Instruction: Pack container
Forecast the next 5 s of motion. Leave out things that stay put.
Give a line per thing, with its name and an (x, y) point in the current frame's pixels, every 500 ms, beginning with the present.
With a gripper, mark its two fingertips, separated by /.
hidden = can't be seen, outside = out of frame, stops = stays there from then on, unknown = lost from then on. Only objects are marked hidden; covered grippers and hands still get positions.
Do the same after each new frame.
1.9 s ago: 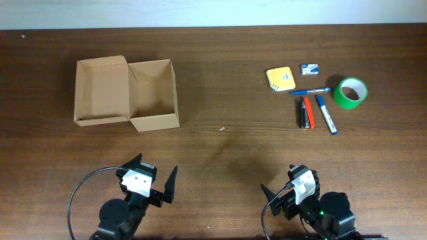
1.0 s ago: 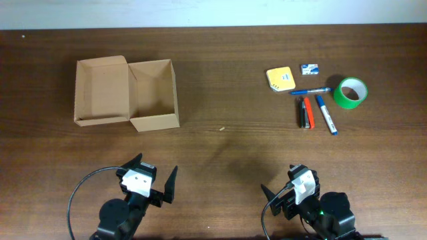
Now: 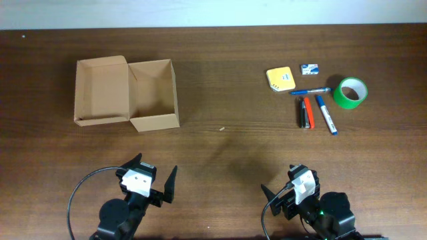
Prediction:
open cardboard box: (127, 93) (127, 93) (127, 93) (127, 93) (127, 93) (128, 93) (150, 92) (185, 90) (215, 91) (210, 95) (205, 95)
robot's left gripper: (142, 156)/(175, 168) (141, 156)/(174, 167) (135, 147)/(170, 155) (138, 102)/(174, 108) (157, 83)/(190, 90) (169, 96)/(188, 98) (183, 98)/(183, 98) (213, 116)/(213, 116) (224, 134)/(224, 134) (211, 137)/(211, 137) (208, 129)/(213, 144)

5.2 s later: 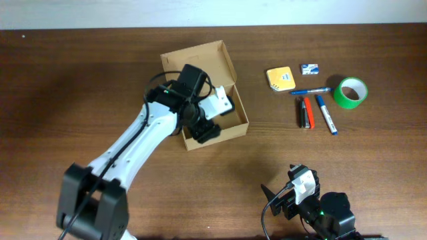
open cardboard box: (205, 95) (205, 95) (205, 95) (204, 95) (203, 92) (207, 92) (212, 93) (216, 93) stops
robot's left gripper: (208, 119)/(218, 137) (182, 105)/(205, 115) (167, 126)/(190, 118) (169, 131)/(181, 126) (174, 127)/(177, 126) (177, 120)/(177, 120) (180, 118)/(180, 118) (183, 119)/(183, 119) (179, 119)/(190, 119) (177, 116)/(191, 115) (142, 120)/(168, 117)

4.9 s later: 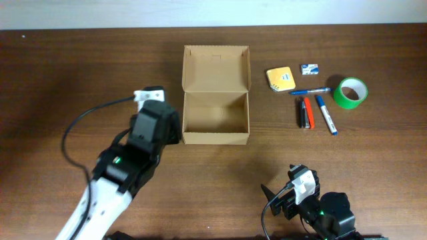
robot's left gripper: (151, 117)/(174, 115) (130, 129)/(168, 125) (131, 138)/(169, 136) (150, 153)/(184, 166) (148, 141)/(184, 156) stops
robot's right gripper: (263, 186)/(289, 168) (263, 186)/(289, 168) (263, 186)/(289, 168) (263, 186)/(289, 168) (260, 185)/(285, 168) (260, 179)/(281, 170) (260, 168)/(285, 169) (254, 117)/(286, 115) (284, 99)/(316, 102) (322, 85)/(354, 91) (336, 82)/(365, 89)

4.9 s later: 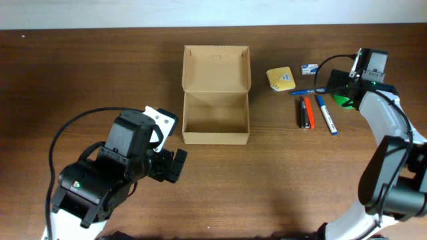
green tape roll: (350, 93) (350, 93) (354, 98) (346, 74) (321, 65) (271, 81) (221, 96) (214, 106) (208, 117) (203, 123) (202, 124)
robot's right gripper: (335, 81)/(365, 88) (335, 89)/(357, 94) (346, 91)/(346, 91) (350, 78)/(351, 78) (305, 42)/(305, 42) (238, 59)/(239, 58) (204, 92)/(204, 92) (189, 116)/(190, 116) (187, 121)/(187, 121) (183, 123)/(190, 119) (185, 116)/(193, 112)

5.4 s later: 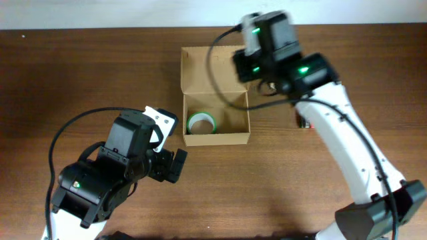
yellow sticky note pad: (281, 79) (281, 79) (281, 79) (281, 79) (282, 79) (282, 79) (283, 79) (283, 79) (284, 79) (288, 72) (279, 63)
robot's right gripper: (235, 60)/(247, 57) (279, 53)/(299, 54) (268, 63)/(298, 58) (264, 78)/(290, 71) (271, 78)/(298, 72) (270, 76)/(296, 71) (268, 80)/(293, 74) (267, 80)/(292, 75) (270, 80)/(291, 76) (273, 80)/(293, 76) (281, 46)/(303, 42)

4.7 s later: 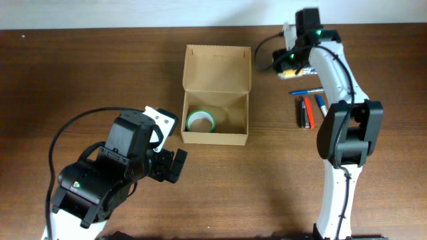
yellow sticky note pad: (290, 67) (271, 60) (252, 53) (235, 80) (232, 110) (230, 120) (231, 121) (232, 122) stops
robot's right gripper: (276, 67)/(296, 63) (281, 35)/(304, 31) (235, 49)/(257, 43) (218, 81)/(240, 73) (216, 110)/(237, 106) (215, 114)/(236, 112) (218, 113)/(238, 113) (218, 116)/(242, 116) (218, 116)/(243, 117) (217, 117)/(244, 117) (216, 106)/(245, 104)

